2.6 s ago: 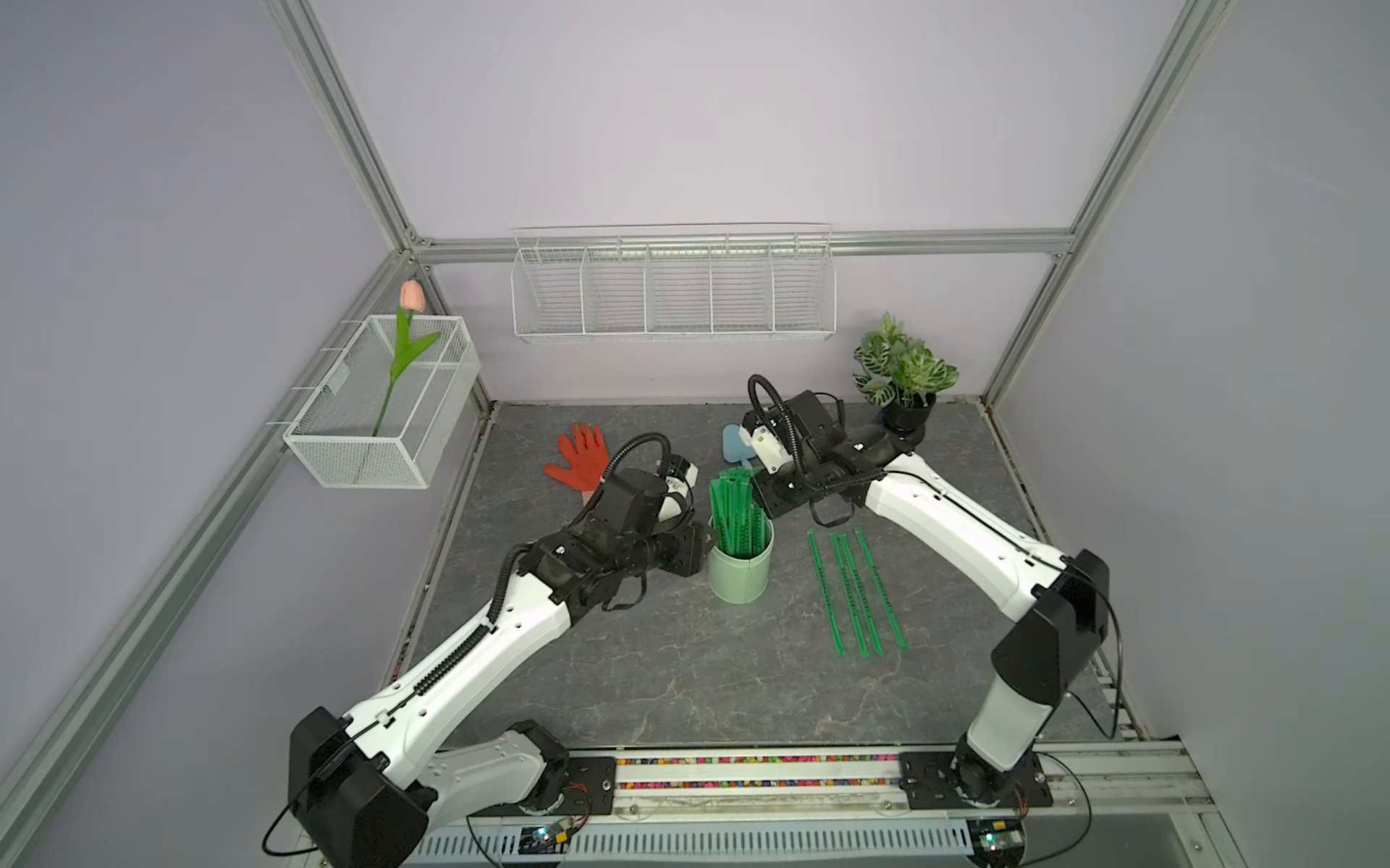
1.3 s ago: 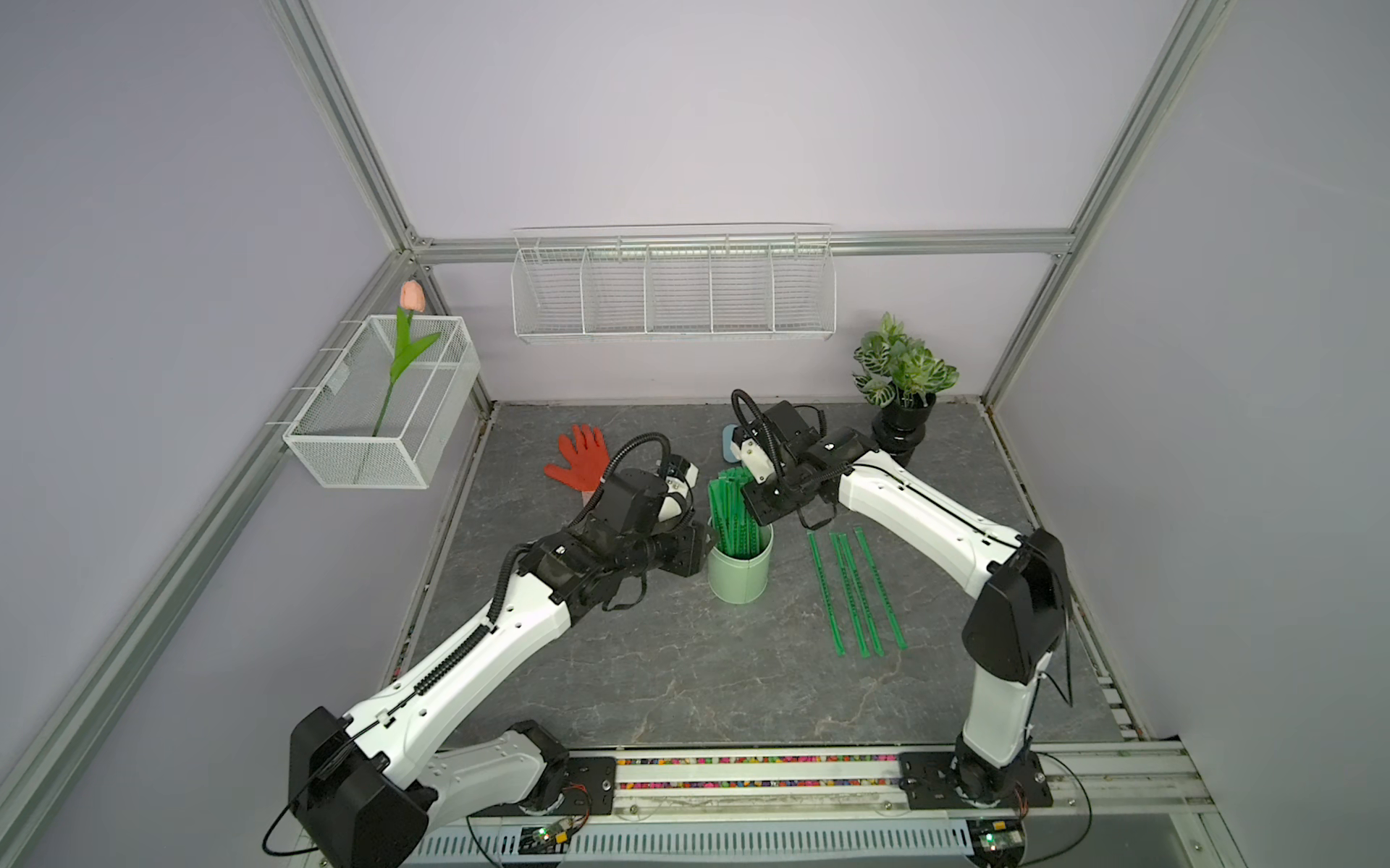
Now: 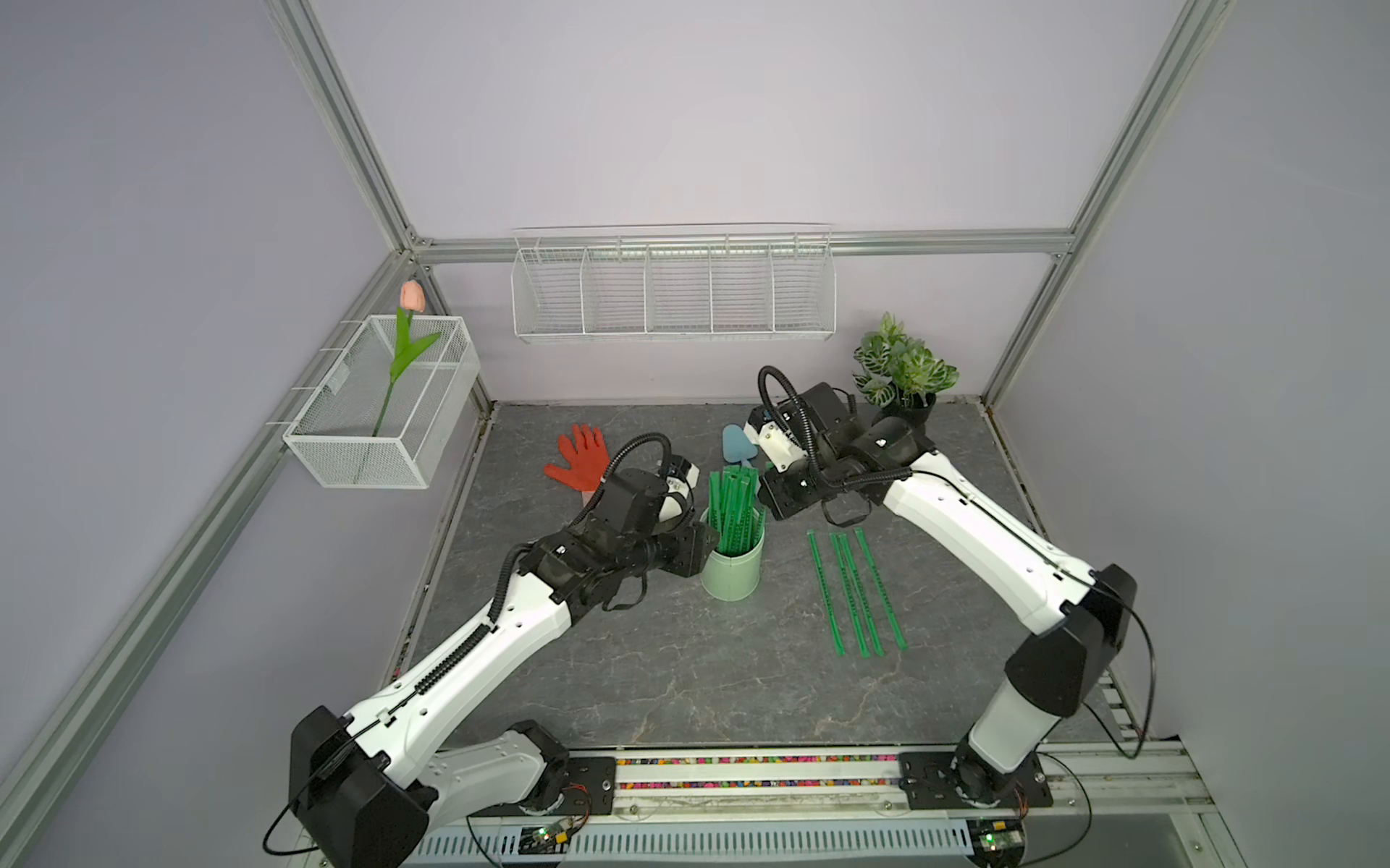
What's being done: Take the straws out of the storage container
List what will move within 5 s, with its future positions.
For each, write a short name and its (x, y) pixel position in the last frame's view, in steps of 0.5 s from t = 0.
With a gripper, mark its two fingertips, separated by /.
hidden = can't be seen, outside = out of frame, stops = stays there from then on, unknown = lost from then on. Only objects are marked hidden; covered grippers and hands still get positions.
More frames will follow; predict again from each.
green wrapped straw: (745, 521) (810, 499) (881, 538) (923, 592) (917, 598) (910, 590) stops
robot's right gripper: (760, 499)/(764, 497) (793, 478)/(797, 475) (898, 511)/(903, 510) (915, 554)/(920, 553) (901, 554)/(907, 553) (892, 554)/(898, 553) (889, 554)/(899, 554) (875, 536)/(892, 534) (810, 495)/(831, 489) (756, 501)/(772, 496) (748, 492)/(760, 487)

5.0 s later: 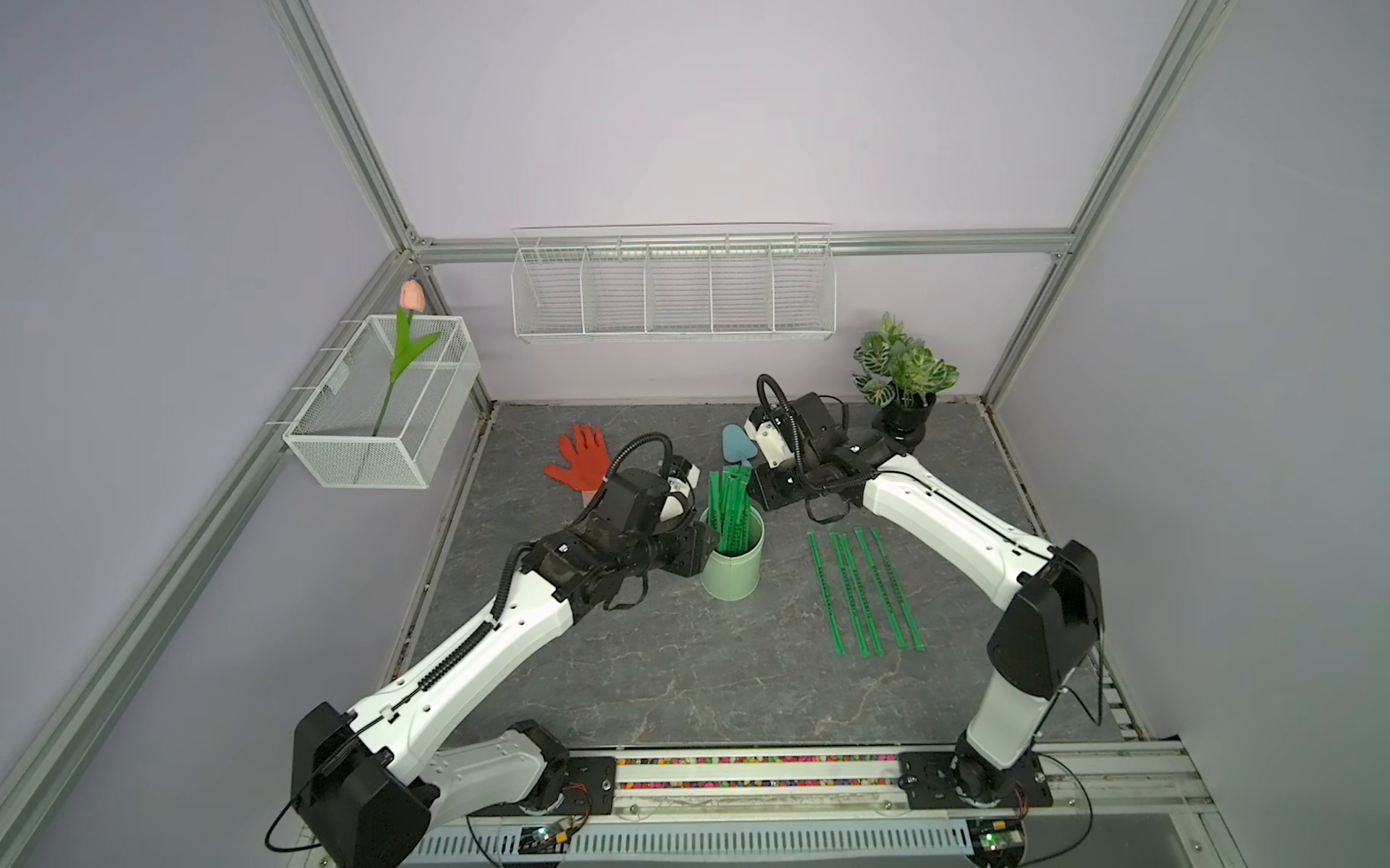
green wrapped straw: (741, 525) (739, 525) (738, 525) (739, 524) (743, 520) (742, 518) (741, 510) (765, 488) (831, 479) (881, 518) (932, 558)
robot's right gripper: (748, 492)/(760, 487) (740, 497)/(749, 494) (740, 503)/(745, 501) (746, 504)/(749, 503) (755, 493)/(758, 492) (754, 488)/(756, 487) (739, 484)/(742, 483) (771, 457)/(774, 456) (845, 452)/(847, 450) (880, 466)/(883, 465) (933, 508)/(936, 508)

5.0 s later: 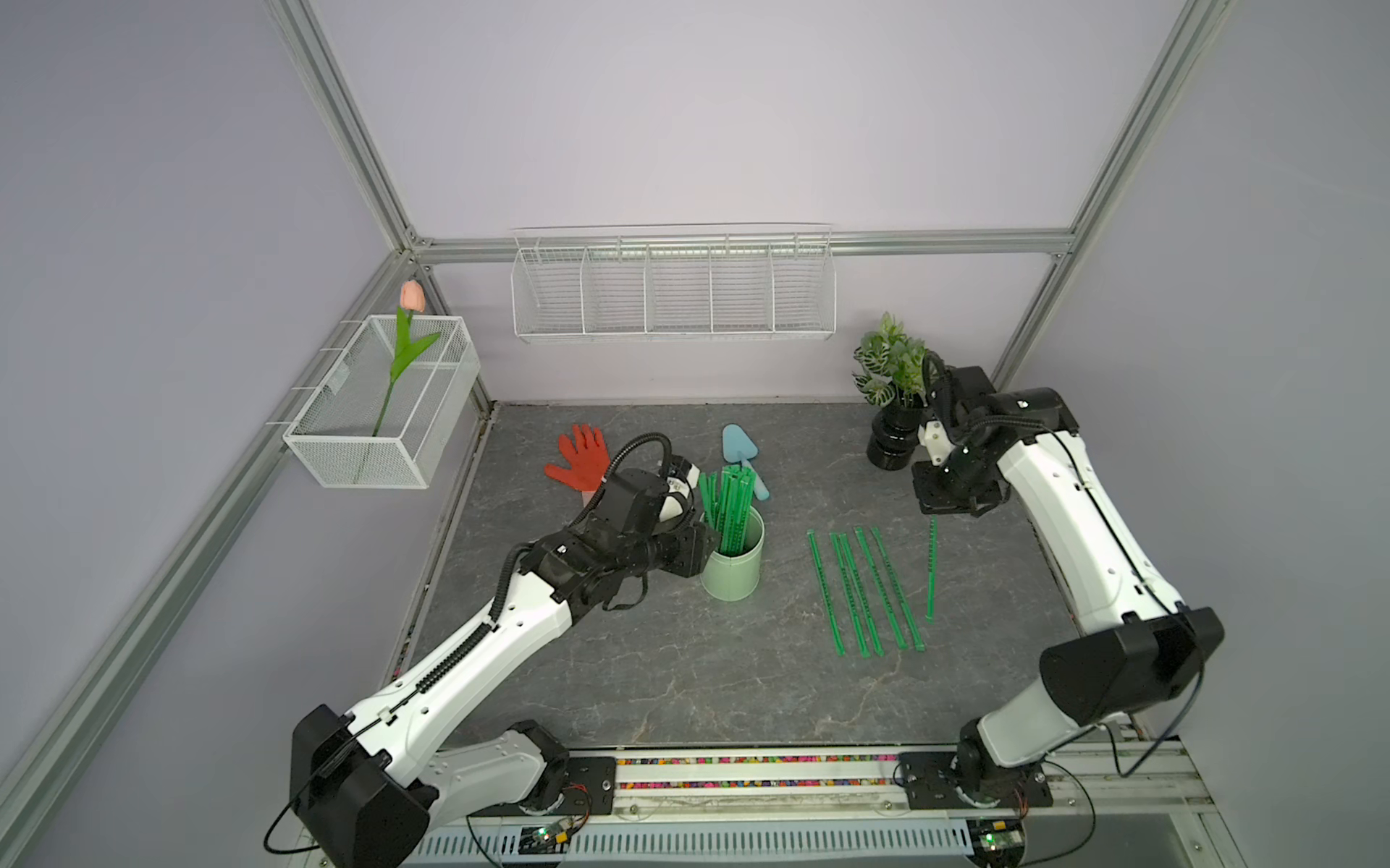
green wrapped straw: (932, 558) (949, 590) (938, 601) (929, 592) stops
robot's right gripper: (933, 508)/(936, 508) (941, 534)/(945, 534) (926, 552)/(929, 552) (914, 547)/(918, 547) (908, 544)/(913, 543) (902, 550)/(910, 549) (848, 500)/(868, 497) (771, 487)/(789, 482) (742, 499)/(754, 495) (734, 501)/(745, 498) (730, 501)/(738, 499)

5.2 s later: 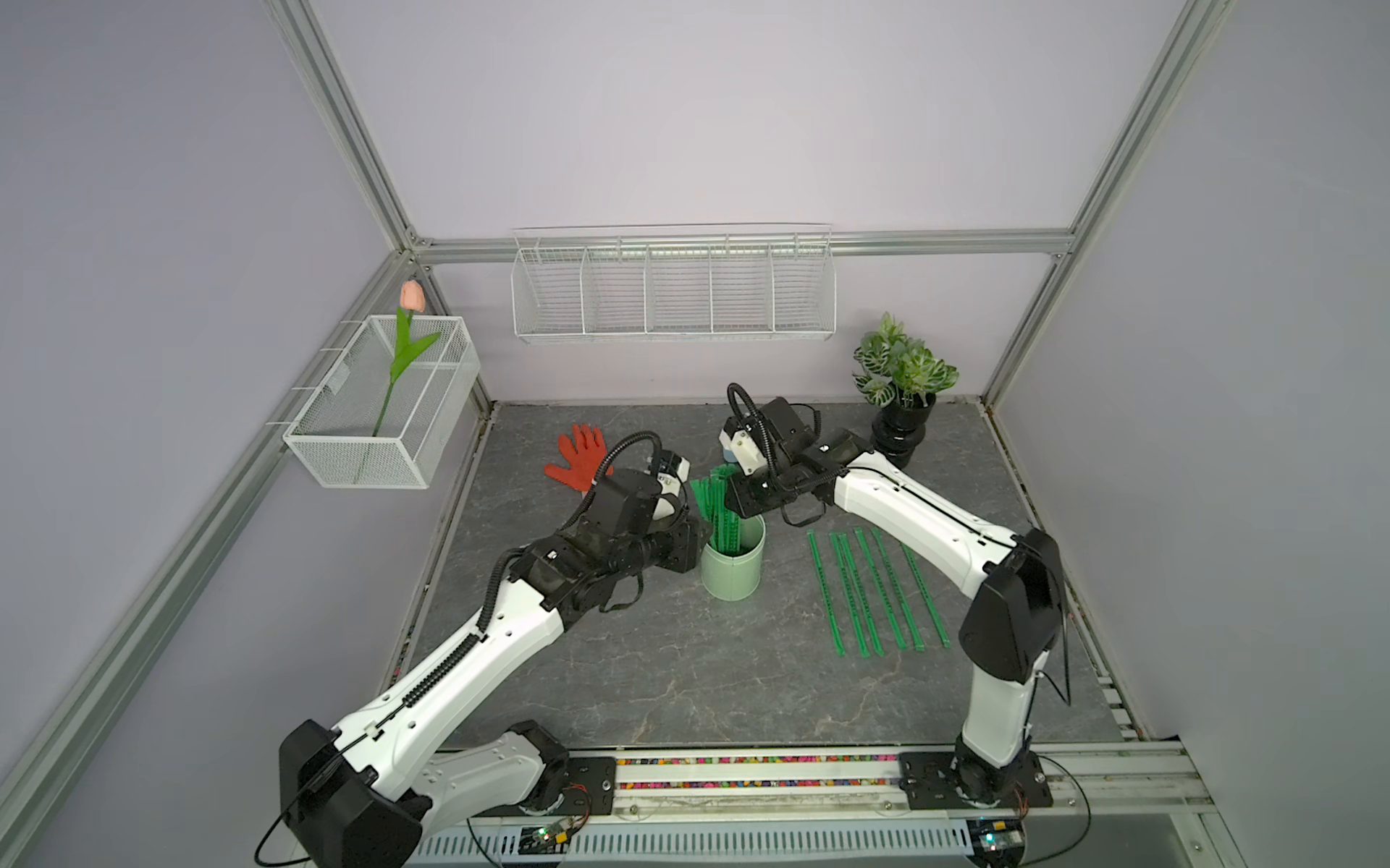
green wrapped straw: (732, 525) (730, 525) (733, 523) (737, 517) (738, 513) (784, 478) (831, 516) (826, 581) (813, 595) stops
robot's right gripper: (725, 504)/(736, 500) (726, 509)/(731, 508) (737, 508)/(742, 506) (742, 491)/(747, 489) (744, 490)/(749, 488) (785, 448)/(789, 446) (848, 474)/(852, 472) (817, 534)/(821, 533) (802, 545)/(806, 544) stops

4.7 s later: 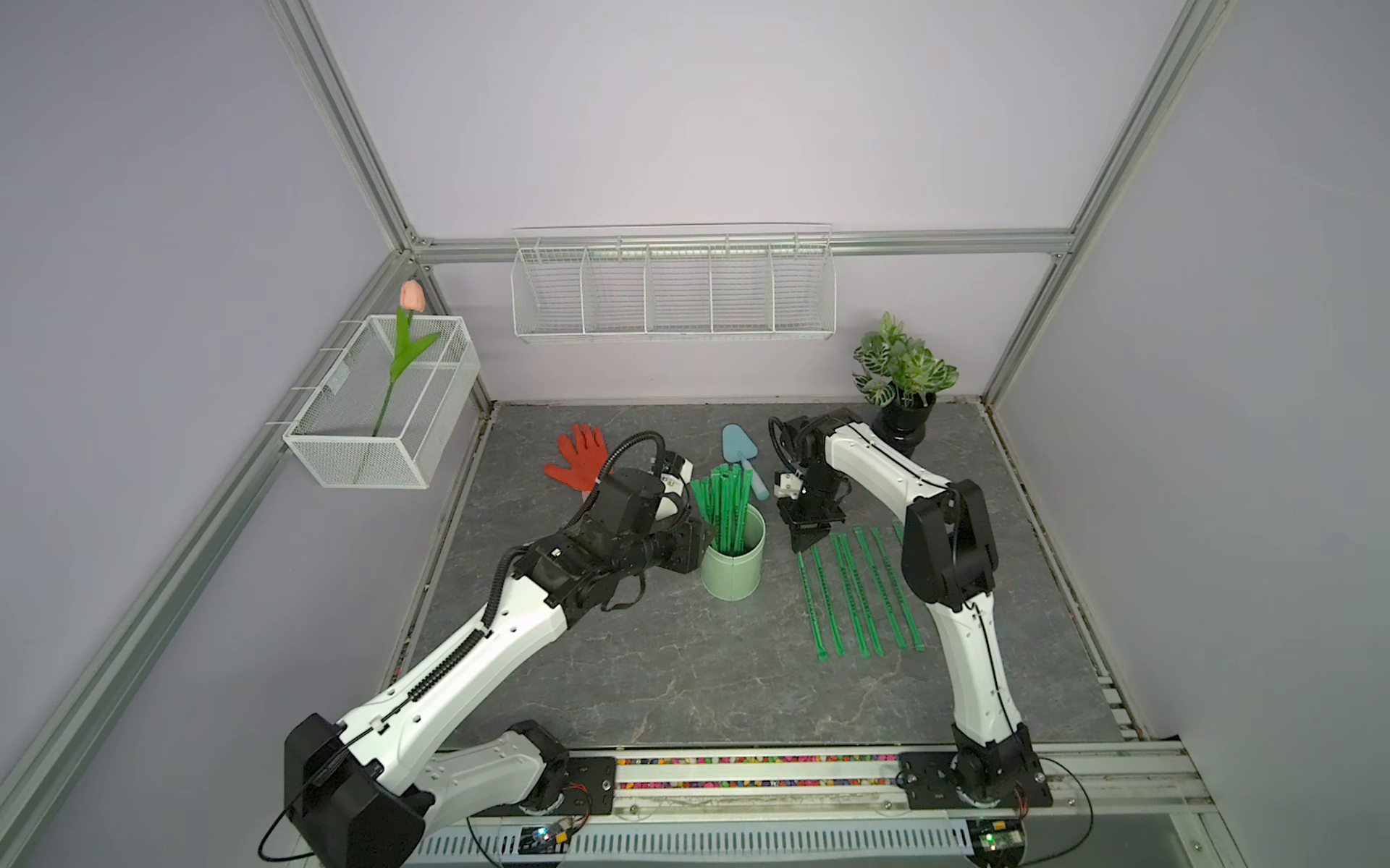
green wrapped straw: (741, 527) (741, 527) (741, 527) (741, 527) (741, 527) (741, 527) (741, 527) (742, 524) (756, 513) (786, 509) (820, 512)
robot's right gripper: (796, 551)/(801, 550) (798, 554)/(803, 554) (800, 557)/(807, 556) (773, 492)/(787, 489) (750, 497)/(765, 494) (741, 494)/(756, 491) (741, 494)/(749, 493) (744, 494)/(747, 493) (760, 476)/(764, 475) (815, 447)/(819, 446) (845, 463)/(849, 462)

